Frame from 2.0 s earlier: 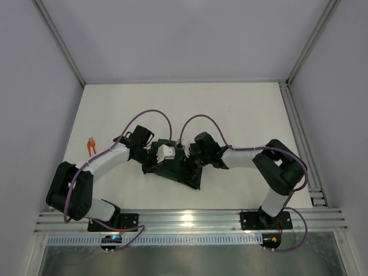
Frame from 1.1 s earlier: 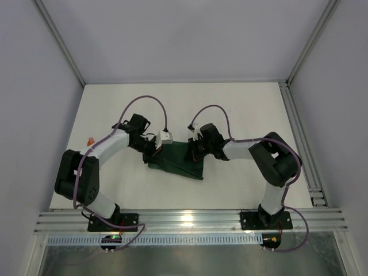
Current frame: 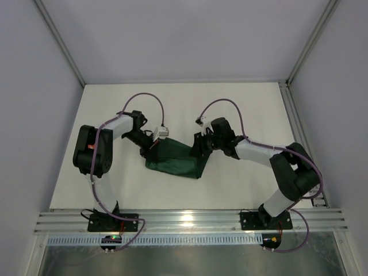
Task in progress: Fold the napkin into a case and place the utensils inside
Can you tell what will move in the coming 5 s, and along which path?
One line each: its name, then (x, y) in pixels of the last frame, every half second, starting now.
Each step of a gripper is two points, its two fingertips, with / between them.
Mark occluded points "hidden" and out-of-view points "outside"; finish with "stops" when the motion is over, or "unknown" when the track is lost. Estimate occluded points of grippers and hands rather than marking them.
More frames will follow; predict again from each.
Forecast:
dark green napkin: (177, 158) (178, 159) (179, 160) (180, 161) (181, 162) (181, 163) (180, 162) (180, 164) (182, 167) stops
robot's left gripper: (158, 162)/(158, 162) (159, 163)/(159, 163) (160, 165)/(160, 165) (163, 167)/(163, 167) (162, 173)/(162, 173) (162, 172)/(162, 172) (162, 171)/(162, 171) (161, 168)/(161, 168) stops
robot's right gripper: (190, 154)/(193, 152) (193, 160)/(202, 155) (195, 159)/(200, 157) (200, 154)/(201, 154) (201, 151)/(205, 150) (200, 157)/(204, 156) (196, 159)/(198, 159) (199, 162)/(199, 162) (199, 173)/(199, 173) (205, 164)/(211, 163) (208, 167)/(213, 168)

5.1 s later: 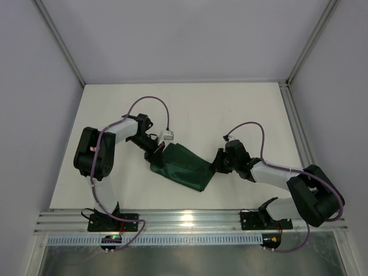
dark green napkin: (182, 167) (181, 160) (181, 153) (180, 154) (179, 155) (179, 158) (180, 162) (182, 166) stops
robot's left gripper: (163, 167)/(163, 167) (164, 165)/(164, 165) (164, 161)/(164, 161) (164, 162)/(164, 162) (163, 164)/(163, 164) (161, 167)/(161, 168) (161, 178)/(161, 179) (161, 187)/(160, 191) (163, 187)/(162, 191) (165, 186)/(164, 188) (166, 183)/(164, 189)
robot's right gripper: (210, 167)/(212, 168) (203, 145)/(203, 145) (201, 141)/(208, 139) (192, 148)/(199, 145) (195, 151)/(196, 151) (195, 151)/(198, 150) (198, 147)/(200, 147) (199, 147)/(201, 147) (198, 150)/(201, 150) (188, 159)/(191, 158) (194, 171)/(195, 171)

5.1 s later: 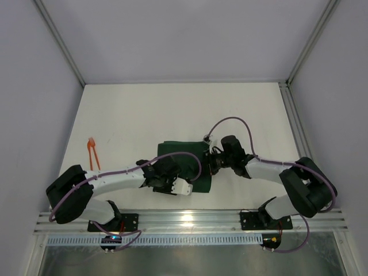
robot's left gripper: (166, 183)/(164, 189) (164, 187)/(162, 195) (162, 187)/(160, 196) (161, 188)/(159, 197) (165, 175)/(164, 185) (165, 167)/(167, 174) (154, 183)/(152, 195) (159, 183)/(154, 197) (163, 182)/(160, 191) (161, 187)/(161, 187) (164, 181)/(164, 181)
robot's right gripper: (195, 173)/(196, 172) (206, 179)/(209, 177) (191, 153)/(198, 151) (188, 158)/(190, 157) (192, 164)/(192, 164) (200, 184)/(202, 182) (207, 184)/(212, 182) (207, 186)/(212, 183) (201, 180)/(205, 178) (194, 172)/(197, 171) (185, 164)/(185, 164)

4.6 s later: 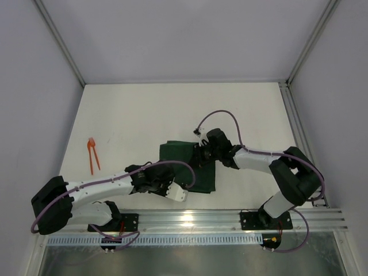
dark green napkin: (187, 167) (188, 165) (189, 165) (188, 165) (188, 166) (188, 166) (186, 167) (184, 168) (181, 170) (178, 171) (177, 171)
robot's left gripper: (163, 185)/(163, 185) (166, 178)/(166, 178) (164, 178)/(164, 178) (163, 180)/(163, 180) (163, 181)/(163, 181) (163, 181)/(163, 181) (162, 180)/(162, 180) (161, 179)/(160, 183) (154, 175)/(153, 181) (151, 150)/(153, 152) (149, 155)/(151, 157)
robot's right gripper: (188, 165)/(189, 165) (184, 164)/(184, 164) (184, 165)/(187, 163) (190, 184)/(195, 171) (184, 199)/(189, 182) (176, 196)/(182, 179) (181, 188)/(183, 183) (183, 186)/(183, 186) (179, 187)/(179, 187) (178, 193)/(178, 193) (173, 185)/(173, 185)

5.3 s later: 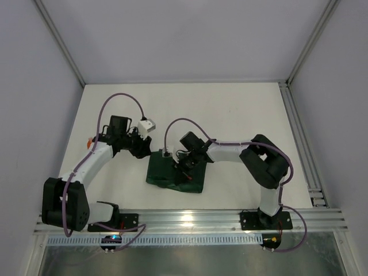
dark green napkin: (177, 171) (178, 168) (178, 168) (177, 168) (179, 168) (178, 167) (174, 164) stops
robot's left gripper: (147, 148)/(151, 153) (152, 164)/(154, 177) (156, 166)/(158, 175) (158, 172)/(158, 172) (158, 171)/(158, 171) (160, 168)/(160, 168) (156, 164)/(156, 164) (154, 165)/(155, 166) (152, 163)/(154, 166) (151, 158)/(155, 163) (163, 149)/(166, 156)
robot's right gripper: (176, 184)/(176, 184) (174, 179)/(174, 179) (174, 179)/(174, 179) (174, 180)/(175, 173) (179, 157)/(181, 153) (180, 160)/(180, 160) (179, 161)/(179, 161) (179, 162)/(179, 162) (179, 162)/(179, 161) (186, 159)/(189, 157) (203, 158)/(209, 157)

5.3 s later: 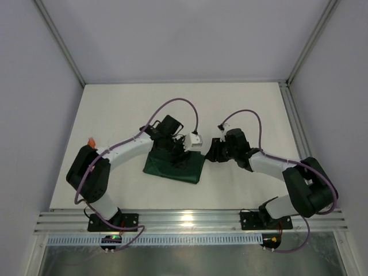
robot's left gripper: (184, 159)/(185, 168) (192, 168)/(194, 177) (193, 175)/(193, 176) (193, 174)/(194, 178) (192, 155)/(194, 164) (156, 159)/(159, 163) (154, 160)/(157, 165) (154, 166)/(154, 166) (150, 164)/(150, 164) (150, 163)/(152, 166) (153, 139)/(158, 145)
robot's right gripper: (205, 157)/(211, 156) (202, 155)/(203, 155) (200, 151)/(200, 151) (200, 150)/(203, 149) (202, 146)/(206, 145) (185, 151)/(186, 151) (185, 155)/(185, 155) (186, 156)/(186, 156) (186, 156)/(186, 156) (184, 157)/(187, 155) (184, 148)/(187, 147)

